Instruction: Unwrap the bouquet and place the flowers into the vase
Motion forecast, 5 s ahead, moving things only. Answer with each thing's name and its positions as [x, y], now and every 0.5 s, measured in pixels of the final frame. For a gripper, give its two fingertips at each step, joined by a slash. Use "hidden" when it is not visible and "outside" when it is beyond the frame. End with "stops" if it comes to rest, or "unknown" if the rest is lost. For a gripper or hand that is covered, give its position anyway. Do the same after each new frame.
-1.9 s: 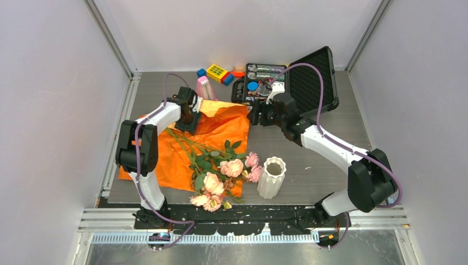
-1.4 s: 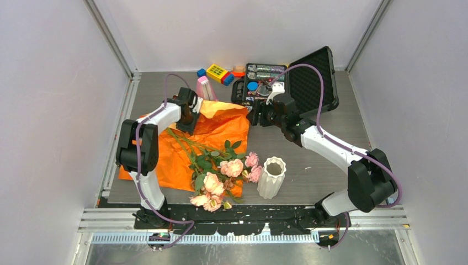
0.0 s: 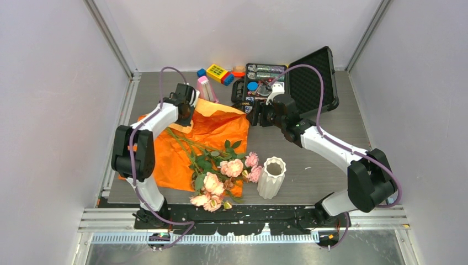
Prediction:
robot's left gripper: [183, 124]/[184, 124] [177, 120]/[178, 120] [178, 123]/[185, 120] [183, 115]/[189, 112] [184, 104]/[185, 104] [169, 106]/[169, 106] [164, 103]/[164, 103] [157, 97]/[166, 100] [160, 99]/[176, 99] [179, 132]/[192, 132] [165, 128]/[179, 122]

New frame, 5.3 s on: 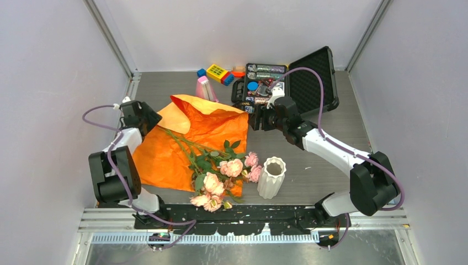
robot's left gripper: [153, 125]/[160, 116] [152, 128]/[157, 119] [154, 120]/[158, 113] [158, 115]/[161, 109] [162, 118]/[165, 112] [165, 117]/[165, 116] [159, 110]/[159, 110] [151, 115]/[151, 115] [153, 115]/[153, 107] [159, 118]/[160, 109] [165, 122]/[169, 113]

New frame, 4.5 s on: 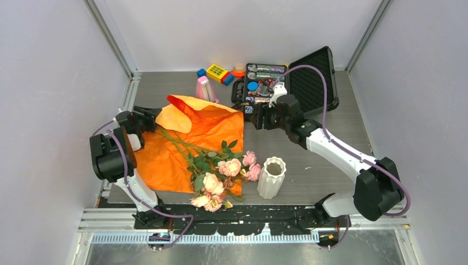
robot's left gripper: [159, 118]/[161, 109] [165, 123]/[170, 113] [173, 123]/[178, 115] [175, 112]/[175, 111] [158, 103]/[158, 103] [148, 106]/[148, 105] [145, 102]/[144, 97] [143, 98]/[143, 89] [147, 96]/[148, 87] [148, 98]/[149, 89] [147, 101]/[148, 93]
robot's right gripper: [252, 120]/[264, 118] [252, 120]/[265, 118] [253, 120]/[265, 117] [253, 120]/[266, 118] [252, 123]/[265, 120] [251, 127]/[263, 123] [248, 128]/[260, 125] [240, 128]/[251, 123] [224, 120]/[235, 114] [218, 125]/[228, 117] [214, 126]/[224, 116]

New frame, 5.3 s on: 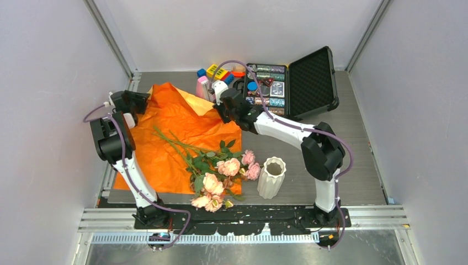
robot's left gripper: [147, 103]/[148, 94] [145, 105]/[147, 97] [142, 104]/[145, 94] [135, 103]/[142, 93] [176, 119]/[186, 114] [169, 122]/[182, 118] [165, 123]/[180, 120] stops
robot's right gripper: [221, 112]/[221, 112] [233, 101]/[233, 101] [234, 104]/[240, 102] [236, 104]/[247, 100] [237, 114]/[248, 109] [214, 156]/[224, 147] [201, 185]/[212, 175] [210, 193]/[221, 183] [207, 195]/[216, 187] [208, 198]/[211, 195] [213, 194]/[213, 194]

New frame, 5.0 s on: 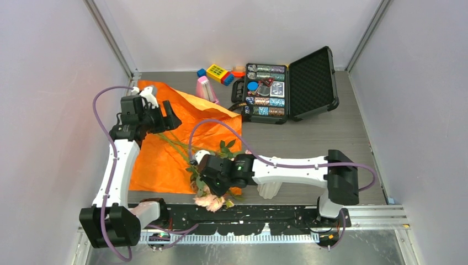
peach rose stem with two blooms: [199, 168] [207, 150] [216, 131] [225, 134] [230, 143] [230, 145] [232, 146] [227, 135] [222, 117] [214, 97] [212, 92]
robot's left gripper: [165, 125]/[181, 121] [161, 122]/[178, 120] [178, 123]/[192, 127] [191, 126]/[203, 136] [200, 130]/[211, 142] [205, 133]/[214, 146] [208, 135]/[216, 147] [214, 143]/[214, 143] [212, 141]/[213, 142] [222, 131]/[223, 131] [225, 135]/[225, 135]
robot's right gripper: [213, 192]/[214, 192] [218, 172]/[218, 172] [232, 131]/[232, 131] [243, 132]/[243, 132] [243, 143]/[243, 143] [244, 145]/[244, 145] [248, 147]/[248, 147] [249, 137]/[249, 136] [245, 136]/[258, 116] [229, 131]/[242, 118] [218, 125]/[226, 120]

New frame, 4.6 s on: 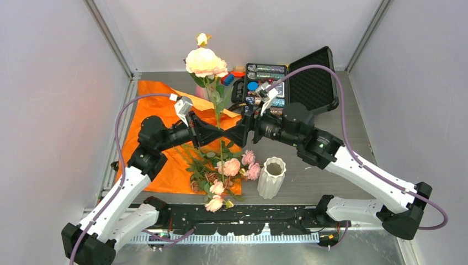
peach rose stem with two blooms: [212, 92] [212, 92] [213, 92] [225, 86] [245, 78] [265, 69] [273, 72] [266, 89] [263, 101] [266, 108] [272, 110]
robot's left gripper: [224, 131]/[224, 132] [225, 136]/[225, 136] [226, 138]/[226, 139] [221, 132]/[226, 144] [179, 120]/[197, 124] [173, 121]/[193, 124] stops
robot's right gripper: [223, 132]/[236, 123] [216, 126]/[223, 121] [214, 126]/[216, 124] [222, 124]/[223, 124] [258, 102]/[258, 101] [269, 106]/[269, 105] [275, 107]/[275, 107] [267, 123]/[267, 123] [266, 137]/[267, 136] [265, 140]/[268, 138] [263, 144]/[275, 135]

